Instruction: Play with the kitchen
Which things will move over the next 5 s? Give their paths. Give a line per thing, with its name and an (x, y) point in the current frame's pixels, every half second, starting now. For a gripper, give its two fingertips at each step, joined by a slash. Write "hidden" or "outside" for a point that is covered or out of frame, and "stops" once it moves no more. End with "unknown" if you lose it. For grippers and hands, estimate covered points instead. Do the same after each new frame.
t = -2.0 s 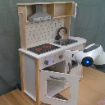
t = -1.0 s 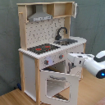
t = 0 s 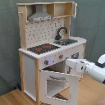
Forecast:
gripper: (67, 58)/(74, 58) (67, 61)/(73, 62) (68, 65)/(73, 66) (68, 69)/(73, 70) (68, 72)/(72, 74) (68, 75)/(72, 78) (69, 78)/(71, 82) (69, 80)/(71, 85) (69, 82)/(71, 88) (68, 82)/(69, 89) (68, 80)/(68, 87)

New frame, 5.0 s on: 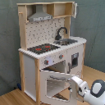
white oven door with window: (59, 89) (58, 88) (58, 86) (57, 85) (56, 83) (54, 81) (53, 80) stops
gripper: (68, 80)/(68, 87) (70, 78)/(70, 87) (71, 76)/(72, 84) (67, 70)/(67, 78) (63, 68)/(64, 76) (60, 66)/(61, 74) (59, 63)/(60, 71) (61, 62)/(62, 70) (62, 61)/(63, 69) (60, 60)/(63, 67) (58, 60)/(62, 66)

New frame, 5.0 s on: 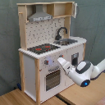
gripper: (58, 60)/(62, 66) (57, 60)/(61, 65) (55, 60)/(61, 63) (54, 60)/(60, 62) (52, 59)/(59, 59) (51, 59)/(58, 57) (50, 59)/(56, 57) (49, 63)/(55, 59) (47, 65)/(53, 61) (44, 65)/(51, 62) (43, 64)/(49, 61)

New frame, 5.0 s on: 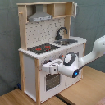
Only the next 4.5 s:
gripper: (43, 64)/(49, 61) (46, 62)/(46, 62) (46, 62)/(46, 62) (46, 62)/(46, 62) (46, 62)/(46, 62) (46, 62)/(46, 62) (46, 62)/(46, 62) (46, 62)/(46, 62) (44, 59)/(48, 65) (47, 59)/(51, 65)

